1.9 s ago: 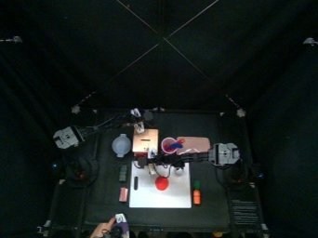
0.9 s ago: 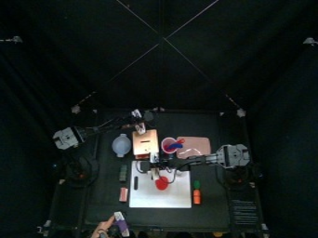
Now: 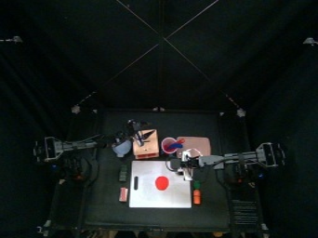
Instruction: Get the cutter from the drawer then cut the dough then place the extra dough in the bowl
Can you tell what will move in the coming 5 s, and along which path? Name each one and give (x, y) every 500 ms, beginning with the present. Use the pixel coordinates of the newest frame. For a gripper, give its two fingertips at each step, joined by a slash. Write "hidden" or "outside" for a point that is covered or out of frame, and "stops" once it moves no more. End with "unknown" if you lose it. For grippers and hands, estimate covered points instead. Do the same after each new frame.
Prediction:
round metal cutter: (179, 171) (179, 171) (175, 172) (167, 177) (163, 181) (162, 181) (162, 181) hidden (162, 181) stops
left gripper: (151, 124)/(155, 131) (149, 136)/(151, 144) (147, 150)/(149, 157) (148, 159)/(149, 166) (148, 159)/(150, 167) (148, 159)/(150, 167) (148, 160)/(150, 167) (149, 161)/(150, 168) (157, 173)/(157, 181) (159, 177)/(158, 185) (160, 177)/(158, 185)
right gripper: (177, 165)/(178, 174) (178, 166)/(178, 174) (174, 169)/(174, 176) (166, 174)/(166, 180) (162, 178)/(163, 184) (161, 178)/(162, 185) (160, 178)/(161, 185) (161, 176)/(163, 187) (167, 175)/(168, 181) (163, 174)/(165, 180) (162, 176)/(164, 182)

